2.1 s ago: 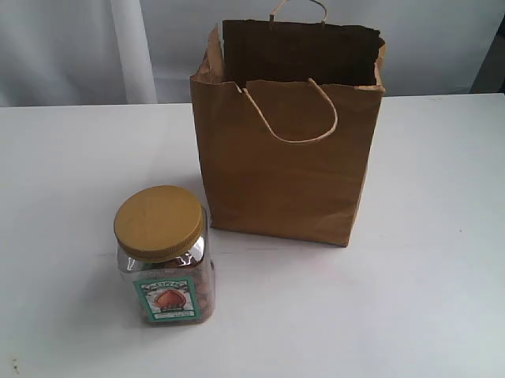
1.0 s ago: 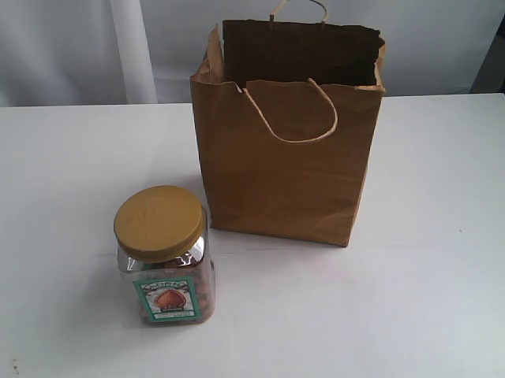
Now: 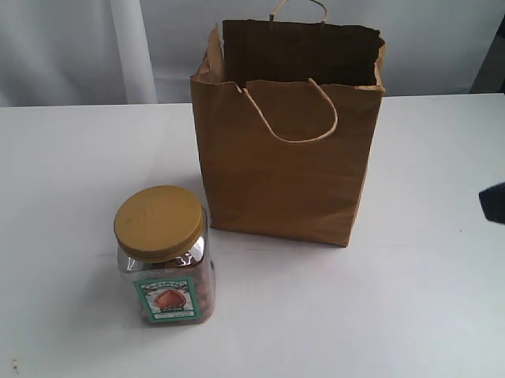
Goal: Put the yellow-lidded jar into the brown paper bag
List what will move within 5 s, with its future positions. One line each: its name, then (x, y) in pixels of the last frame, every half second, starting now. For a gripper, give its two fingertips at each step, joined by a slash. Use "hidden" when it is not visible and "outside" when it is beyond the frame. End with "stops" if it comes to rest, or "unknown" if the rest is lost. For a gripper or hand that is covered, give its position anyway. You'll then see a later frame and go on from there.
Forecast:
yellow-lidded clear jar: (165, 255) (165, 255) (165, 255) (165, 255) (165, 255) (165, 255) (165, 255) (165, 255) (168, 253) (172, 249) (172, 242)
robot's right gripper: (493, 205)/(493, 205) (210, 156)/(210, 156) (113, 197)/(113, 197) (116, 205)/(129, 199) (71, 227)/(169, 178) (68, 229)/(168, 180) (69, 228)/(171, 178) (95, 226)/(185, 173) (128, 233)/(205, 180) (131, 245)/(206, 193) (133, 248)/(202, 202)

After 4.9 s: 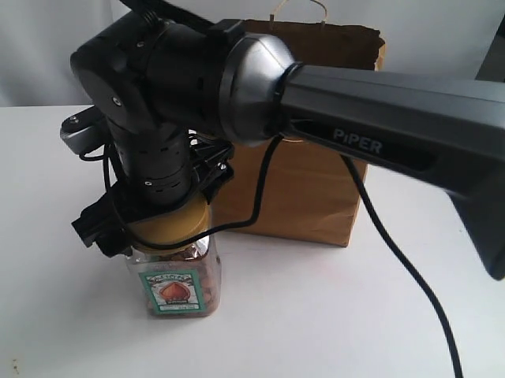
yellow-lidded clear jar: (173, 248) (168, 217) (165, 96) (256, 2) (294, 3) (291, 17) (262, 41) (276, 73) (296, 93) hidden hidden
robot's right gripper: (132, 251)/(203, 203) (127, 214)/(202, 169) (105, 54)/(222, 13) outside outside outside (207, 2)/outside (235, 44)/(308, 20) (259, 61)/(328, 45) (250, 127)/(307, 110) (251, 136)/(308, 119)

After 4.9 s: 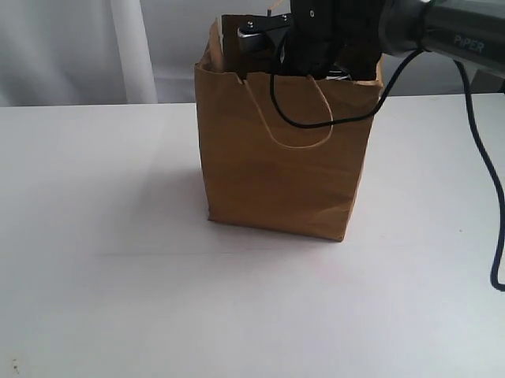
robot's right gripper: (251, 136)/(308, 119) (248, 135)/(304, 118) (247, 134)/(303, 118) (246, 135)/(304, 118) (244, 135)/(304, 117) (234, 87)/(303, 75) (241, 41)/(315, 32) outside outside stops

